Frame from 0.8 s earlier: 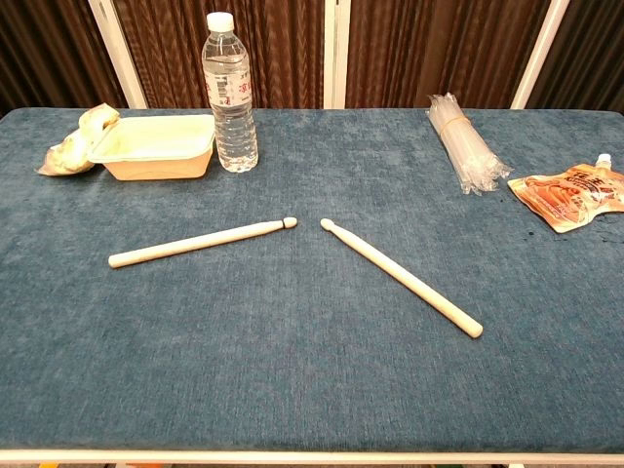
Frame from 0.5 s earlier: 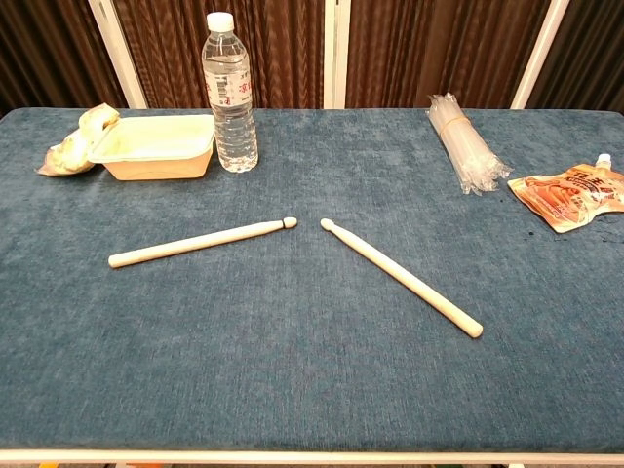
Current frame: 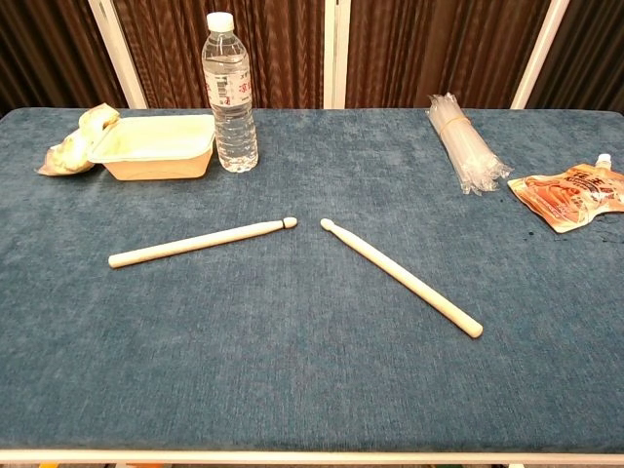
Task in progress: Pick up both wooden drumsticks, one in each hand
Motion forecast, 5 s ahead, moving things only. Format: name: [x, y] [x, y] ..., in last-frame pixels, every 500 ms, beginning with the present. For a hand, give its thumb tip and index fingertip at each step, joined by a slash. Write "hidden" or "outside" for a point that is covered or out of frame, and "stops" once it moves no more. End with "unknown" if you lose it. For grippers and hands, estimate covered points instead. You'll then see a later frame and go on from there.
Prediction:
wooden drumstick: [402, 277] [402, 277] [407, 261] [411, 247] [412, 239] [412, 238] [413, 236] [414, 228] [415, 222] stops
right robot hand: outside [466, 302]/[423, 201] [470, 282]/[431, 197] [474, 264]/[440, 196] [475, 255]/[447, 213] [460, 253]/[441, 226] [461, 254]/[446, 223] [466, 245]/[452, 218] [460, 233]/[448, 214] [461, 237]/[451, 222] [457, 237]/[448, 222]

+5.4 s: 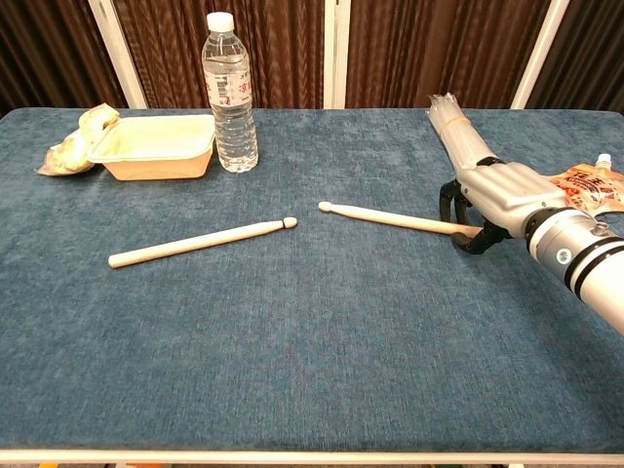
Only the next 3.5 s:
wooden drumstick: [410, 221] [411, 215] [447, 125] [486, 78] [501, 84] [497, 94] [499, 102] [489, 122]
wooden drumstick with black ring: [201, 242] [201, 242] [201, 242] [201, 242] [201, 242] [201, 240] [202, 234] [206, 200]
left robot hand: outside outside [20, 225]/[40, 183] [74, 241]/[91, 203] [142, 262]/[155, 232] [146, 264]/[156, 241] [149, 262]/[157, 244] [153, 241]/[158, 220]
right robot hand: [453, 237]/[446, 221] [458, 228]/[448, 213] [507, 151]/[496, 132] [551, 114]/[539, 91] [565, 120]/[551, 97] [559, 129]/[544, 104] [560, 135]/[546, 113] [553, 165]/[541, 143]

